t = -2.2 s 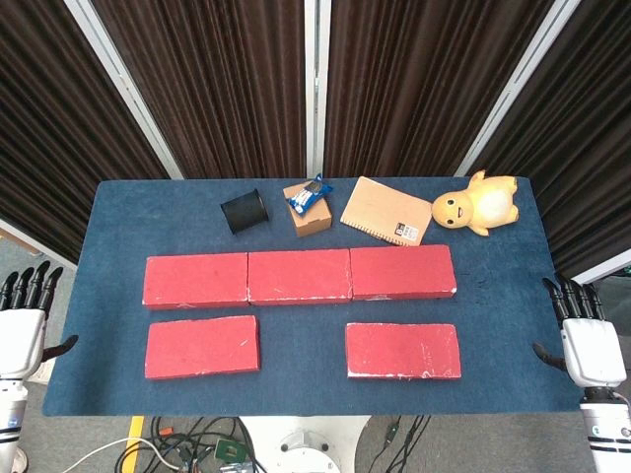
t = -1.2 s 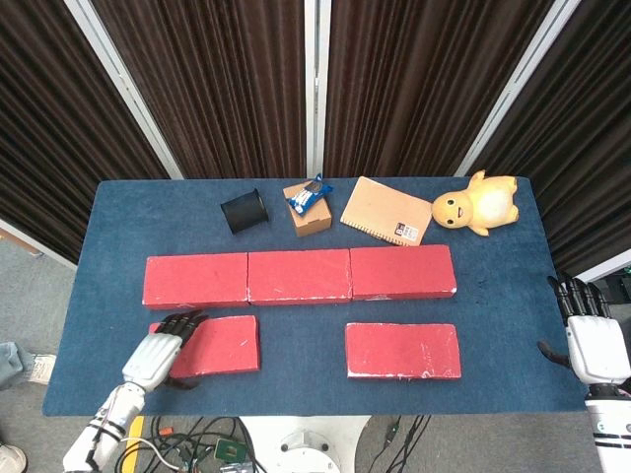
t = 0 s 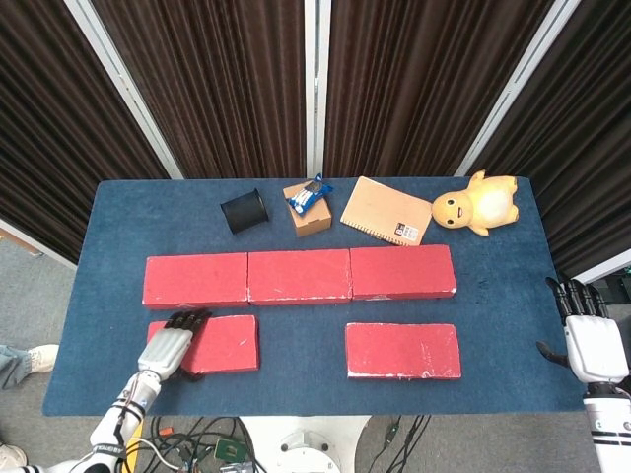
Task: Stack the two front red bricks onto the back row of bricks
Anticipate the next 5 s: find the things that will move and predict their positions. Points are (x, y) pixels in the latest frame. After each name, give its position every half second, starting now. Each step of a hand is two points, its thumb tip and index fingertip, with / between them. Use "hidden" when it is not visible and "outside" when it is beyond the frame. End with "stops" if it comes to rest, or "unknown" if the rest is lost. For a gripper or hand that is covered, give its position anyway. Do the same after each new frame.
red brick: (203, 347) (207, 344) (212, 298) (227, 274) (229, 270) (229, 271) (231, 274) stops
left robot hand: (201, 377)/(210, 312) (201, 376)/(211, 311) (207, 330)/(223, 263) (221, 303)/(241, 241) (225, 296)/(240, 237) (227, 297)/(241, 238) (229, 300)/(243, 241) stops
right robot hand: (537, 342)/(546, 278) (538, 341)/(548, 277) (537, 339)/(548, 274) (530, 338)/(538, 273) stops

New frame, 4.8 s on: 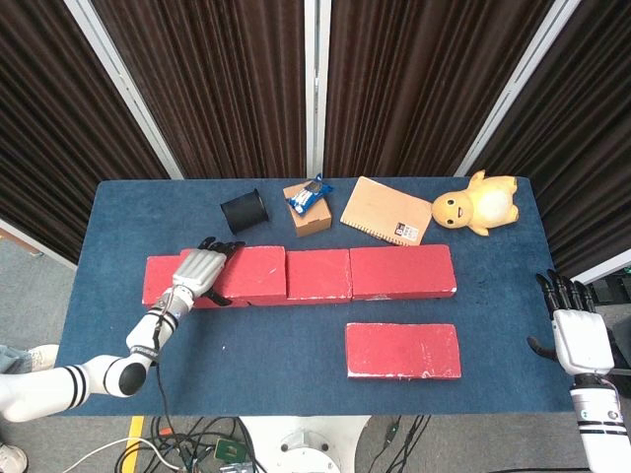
red brick: (402, 351) (402, 351) (402, 351) (402, 351) (402, 351) (402, 351) (402, 351) (402, 350) (400, 349) (400, 344) (400, 336)
left robot hand: (232, 303)/(245, 243) (229, 305)/(246, 244) (233, 304)/(248, 244) (227, 306)/(243, 243) (184, 312)/(195, 244) (114, 337)/(111, 266) (107, 351)/(100, 280) (103, 354)/(97, 282) (99, 354)/(94, 283) stops
right robot hand: (527, 338)/(535, 274) (530, 337)/(538, 274) (532, 337)/(541, 274) (531, 338)/(540, 274) (518, 343)/(518, 278) (471, 362)/(456, 297) (442, 383)/(418, 320) (434, 382)/(407, 317) (426, 380)/(398, 317) (418, 375)/(391, 313) (416, 367)/(391, 304)

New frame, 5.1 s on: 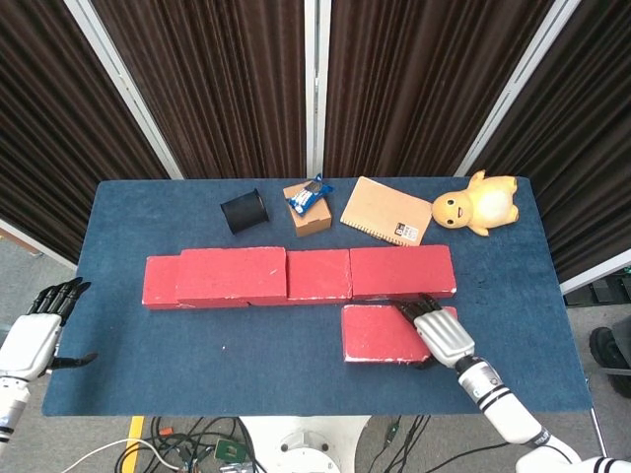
red brick: (400, 334) (398, 277) (375, 268) (356, 269) (346, 271) (342, 270) stops
right robot hand: (415, 366)/(391, 302) (413, 306)/(382, 245) (389, 294)/(360, 235) (369, 294)/(341, 236) (358, 295)/(332, 238) (355, 295)/(328, 237) (352, 296)/(326, 238) (351, 296)/(325, 239) (352, 296)/(326, 239) (369, 294)/(343, 232) (426, 304)/(405, 235)

